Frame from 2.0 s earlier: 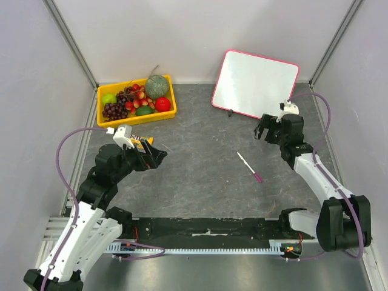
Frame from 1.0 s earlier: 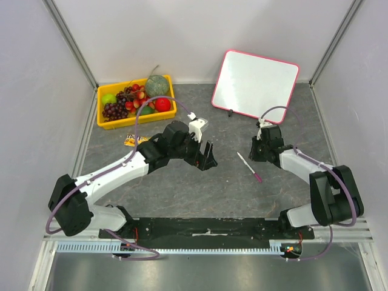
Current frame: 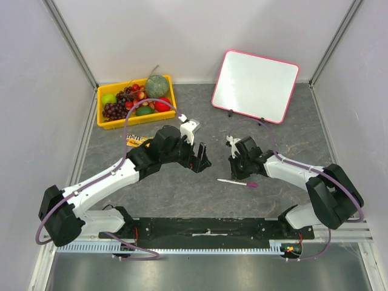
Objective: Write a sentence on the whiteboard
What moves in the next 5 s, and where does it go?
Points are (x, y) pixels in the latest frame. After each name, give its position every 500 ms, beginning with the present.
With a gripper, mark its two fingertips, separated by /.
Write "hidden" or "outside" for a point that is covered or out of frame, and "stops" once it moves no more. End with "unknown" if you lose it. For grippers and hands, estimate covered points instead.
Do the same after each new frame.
white marker with magenta cap: (238, 182) (238, 188) (238, 188) (238, 188) (238, 187) (223, 167) (207, 139) (211, 140) (212, 140) (213, 141) (217, 139)
robot's left gripper: (195, 154)/(210, 163) (200, 157)/(213, 169) (217, 169)/(227, 184) (226, 184)/(230, 194) (228, 189)/(228, 189) (214, 171)/(214, 171) (200, 148)/(200, 148) (203, 149)/(203, 149) (203, 150)/(203, 150) stops
robot's right gripper: (232, 178)/(232, 178) (225, 189)/(226, 188) (232, 151)/(245, 151) (250, 151)/(266, 156) (252, 151)/(268, 157) (250, 145)/(265, 150) (218, 144)/(229, 142) (208, 138)/(213, 136) (209, 142)/(211, 140) (207, 144)/(208, 143) (208, 145)/(208, 145)

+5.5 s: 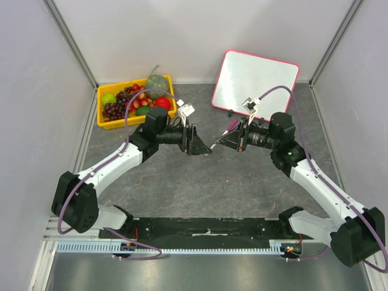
white marker with magenta cap: (221, 138) (228, 134) (235, 131) (238, 134) (239, 138) stops
robot's left gripper: (204, 144)/(211, 150) (219, 137)/(226, 140) (223, 136)/(228, 141) (217, 138)/(220, 147) (223, 122)/(233, 126) (222, 115)/(236, 117) (223, 115)/(235, 119) (227, 115)/(233, 118) (230, 117)/(230, 117) (226, 116)/(226, 116) (227, 98)/(238, 103)
robot's right gripper: (216, 141)/(216, 141) (227, 131)/(228, 131) (231, 131)/(231, 131) (232, 138)/(232, 138) stops

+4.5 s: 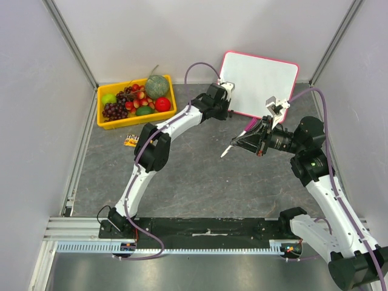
robot's left gripper: (226, 116)/(226, 116) (227, 98)/(239, 103) (227, 111)/(236, 115) (233, 105)/(240, 109) (231, 108)/(240, 112) (228, 108)/(236, 111) (228, 108)/(236, 111) (230, 111)/(236, 113) (232, 111)/(232, 111) (231, 115)/(231, 115) (229, 124)/(229, 124)

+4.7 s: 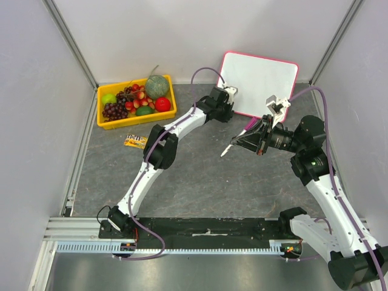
white marker with magenta cap: (238, 137) (238, 137) (238, 136) (237, 133) (237, 131) (236, 130) (230, 130) (202, 117) (200, 117) stops
robot's left gripper: (229, 120)/(229, 120) (228, 121)/(231, 122) (225, 102)/(235, 106) (203, 92)/(210, 94) (218, 121)/(219, 126) (231, 140)/(231, 143) (224, 143)/(224, 143) (201, 129)/(201, 129) (199, 130)/(199, 130) stops
robot's right gripper: (232, 139)/(232, 139) (232, 139)/(232, 139) (232, 139)/(232, 138) (231, 135)/(231, 135) (230, 134)/(231, 133) (231, 133)/(231, 133) (228, 134)/(234, 129) (235, 129)/(252, 130) (251, 126)/(270, 129) (257, 126)/(270, 129) (265, 121)/(267, 122)

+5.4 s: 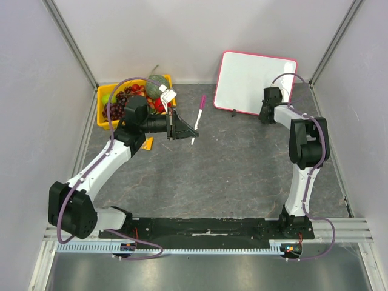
white marker with magenta cap: (198, 119) (196, 122) (192, 125) (190, 128) (190, 130) (190, 131) (191, 131) (191, 135) (193, 142) (195, 147) (194, 148)
pink-framed whiteboard: (255, 84) (247, 90) (234, 109) (223, 126) (217, 138) (212, 147) stops
robot's left gripper: (198, 133)/(198, 133) (196, 136)/(196, 136) (193, 138)/(193, 138) (191, 141)/(191, 141) (191, 142)/(191, 142) (192, 143)/(192, 143) (192, 144)/(192, 144) (190, 147)/(190, 147) (190, 156)/(190, 156) (191, 161)/(191, 161) (191, 161)/(191, 161)
robot's right gripper: (264, 121)/(265, 122) (256, 128)/(258, 128) (247, 147)/(248, 147) (240, 165)/(242, 165) (235, 178)/(236, 178) (233, 188)/(235, 187) (225, 195)/(243, 191) (211, 157)/(224, 151) (200, 147)/(201, 137) (191, 151)/(190, 146) (191, 151)/(190, 147)

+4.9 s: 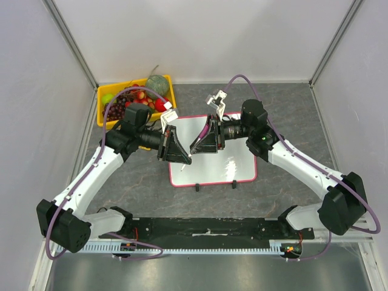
white marker with magenta cap: (195, 148) (194, 147) (197, 145) (203, 141) (204, 138) (205, 138) (209, 136) (216, 134) (220, 134) (225, 133) (224, 135)
robot's left gripper: (191, 161)/(191, 161) (191, 161)/(191, 161) (190, 154)/(191, 161) (193, 154)/(193, 154) (193, 153)/(193, 153) (193, 154)/(193, 154) (192, 149)/(194, 155) (170, 147)/(177, 148) (164, 147)/(172, 145) (173, 147)/(179, 146) (178, 151)/(180, 151)
robot's right gripper: (191, 151)/(191, 147) (190, 151)/(189, 151) (193, 148)/(193, 147) (198, 143)/(198, 143) (196, 148)/(197, 144) (195, 148)/(195, 147) (195, 148)/(196, 148) (213, 137)/(214, 136) (217, 137)/(218, 137) (216, 138)/(217, 137) (215, 140)/(216, 139)

